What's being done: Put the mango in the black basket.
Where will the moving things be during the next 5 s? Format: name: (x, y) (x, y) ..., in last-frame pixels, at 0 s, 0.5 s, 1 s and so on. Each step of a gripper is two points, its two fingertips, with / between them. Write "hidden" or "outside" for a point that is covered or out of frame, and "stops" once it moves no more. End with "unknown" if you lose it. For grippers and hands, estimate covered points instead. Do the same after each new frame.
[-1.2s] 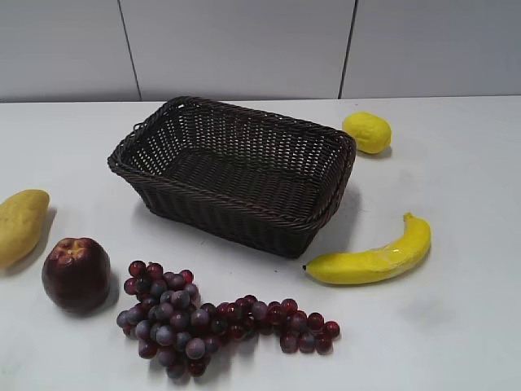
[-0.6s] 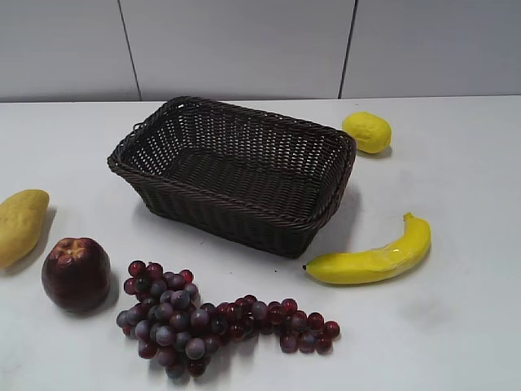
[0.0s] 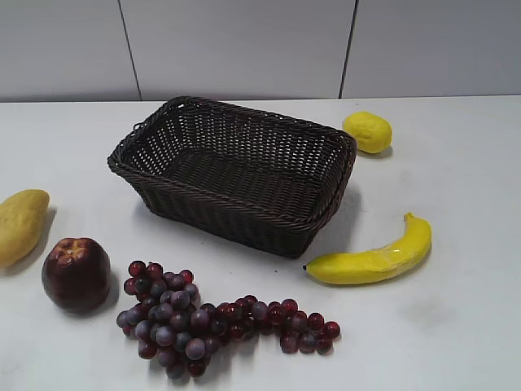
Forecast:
yellow-orange mango: (19, 228) (19, 228) (19, 228) (19, 228) (19, 228) (19, 228) (10, 140) (131, 61) (180, 81) (201, 122) (222, 164)
robot's left gripper: outside outside outside outside/(19, 224) outside/(40, 239) (4, 236)/(44, 244) outside/(27, 181) (114, 47)/(154, 65) (225, 134)/(256, 155) (215, 167)/(249, 192) (147, 108)/(185, 128)

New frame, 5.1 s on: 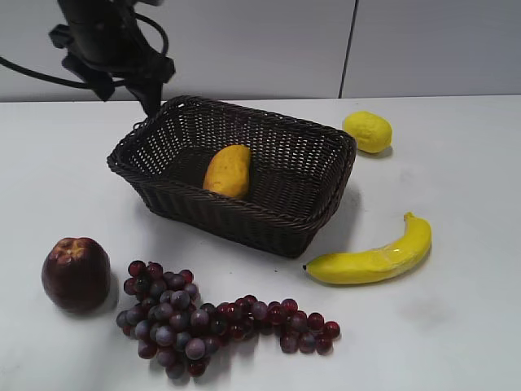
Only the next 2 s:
robot's left gripper: (119, 98)/(157, 115) outside outside outside outside

